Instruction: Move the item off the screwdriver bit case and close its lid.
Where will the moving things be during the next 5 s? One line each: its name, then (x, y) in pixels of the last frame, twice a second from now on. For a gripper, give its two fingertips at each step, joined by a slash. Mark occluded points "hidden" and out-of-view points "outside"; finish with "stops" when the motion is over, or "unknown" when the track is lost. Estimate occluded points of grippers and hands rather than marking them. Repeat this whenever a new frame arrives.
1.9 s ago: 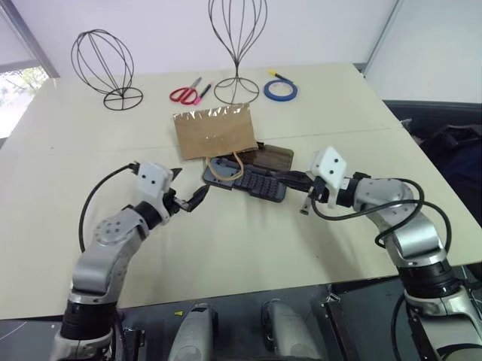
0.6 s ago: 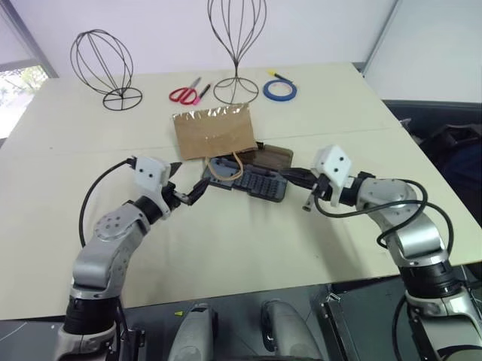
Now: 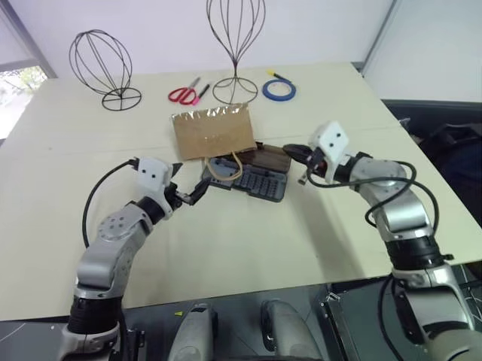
brown paper bag: (213, 135) (213, 135) (213, 135) (208, 135) (203, 136) (198, 136) (209, 125) (288, 95) (351, 115) (376, 132) (366, 138)
left gripper: (183, 163)/(211, 178) (184, 161)/(212, 177) (182, 163)/(210, 178) (178, 163)/(207, 178) (175, 163)/(205, 178) (172, 163)/(203, 178) (177, 162)/(207, 176) (187, 161)/(216, 176) (195, 163)/(224, 178) (198, 162)/(227, 178) (201, 160)/(229, 176)
right gripper: (282, 147)/(285, 150) (249, 137)/(255, 147) (235, 133)/(243, 148) (230, 140)/(236, 153) (229, 144)/(233, 153) (230, 147)/(231, 152) (243, 123)/(244, 126) (317, 80)/(318, 84) (375, 114)/(376, 117) (392, 136)/(393, 140) (384, 154)/(389, 165)

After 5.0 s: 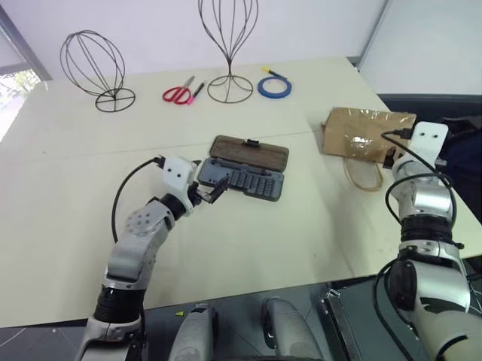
right gripper: (384, 154)/(389, 165) (322, 105)/(333, 126) (304, 123)/(313, 140) (286, 142)/(292, 154) (277, 154)/(280, 162) (275, 155)/(278, 163) (269, 157)/(275, 164) (275, 156)/(277, 162) (273, 155)/(275, 162) (268, 155)/(272, 163) (274, 160)/(279, 166)

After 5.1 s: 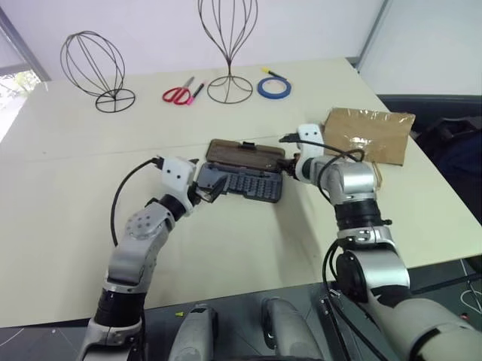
dark screwdriver bit case: (242, 171) (243, 172) (243, 173) (242, 174) (246, 190) (245, 201) (245, 202) (244, 202) (234, 205) stops
right gripper: (276, 161)/(280, 166) (274, 162)/(278, 167) (272, 163)/(274, 167) (270, 163)/(272, 168) (266, 165)/(268, 169) (266, 174)/(268, 178) (268, 171)/(270, 174) (267, 171)/(269, 175) (255, 174)/(259, 178) (260, 178)/(264, 186) (260, 168)/(266, 177)

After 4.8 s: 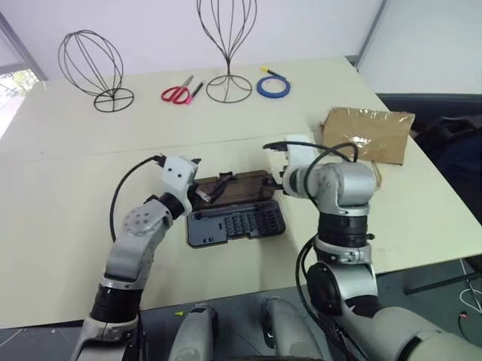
dark screwdriver bit case: (233, 209) (233, 209) (233, 209) (233, 209) (233, 209) (233, 209) (229, 206) (223, 201) (218, 199) (211, 202) (207, 203)
left gripper: (201, 159)/(228, 178) (190, 162)/(219, 182) (180, 183)/(206, 207) (188, 210)/(199, 221) (197, 227)/(200, 230) (205, 225)/(207, 228) (207, 223)/(210, 226) (207, 220)/(210, 223) (213, 208)/(215, 210) (201, 158)/(203, 161) (188, 151)/(189, 155)
right gripper: (262, 180)/(266, 189) (258, 149)/(265, 160) (244, 151)/(253, 163) (238, 152)/(248, 164) (240, 156)/(250, 166) (243, 175)/(254, 177) (247, 177)/(255, 181) (252, 173)/(256, 179) (246, 169)/(250, 174) (236, 165)/(239, 169) (231, 164)/(234, 167)

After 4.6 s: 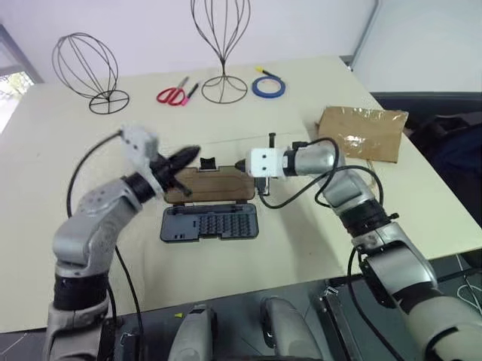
dark screwdriver bit case: (210, 203) (206, 203) (203, 203) (201, 205) (204, 208) (206, 211) (209, 224) (209, 226) stops
left gripper: (198, 146)/(200, 149) (185, 152)/(186, 156) (172, 158)/(171, 163) (168, 163)/(166, 168) (170, 167)/(170, 170) (173, 170)/(173, 173) (163, 194)/(163, 197) (169, 176)/(170, 179) (192, 180)/(192, 183) (210, 187)/(210, 189) (214, 195)/(215, 197)
right gripper: (234, 165)/(237, 168) (231, 163)/(234, 166) (227, 162)/(230, 165) (233, 162)/(234, 170) (252, 160)/(249, 183) (270, 158)/(264, 195) (262, 152)/(250, 186) (239, 165)/(237, 174) (216, 219)/(216, 221) (204, 254)/(204, 257) (209, 247)/(209, 250)

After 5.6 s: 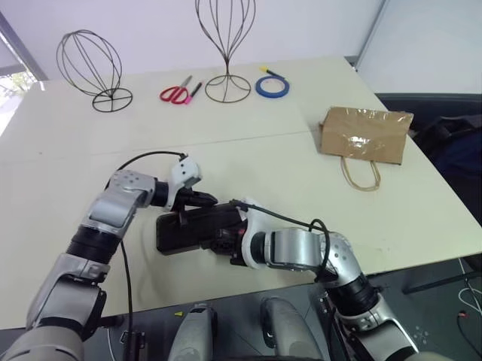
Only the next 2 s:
left gripper: (217, 199)/(218, 202) (215, 202)/(216, 204) (216, 202)/(217, 204) (218, 202)/(218, 204) (212, 178)/(212, 180)

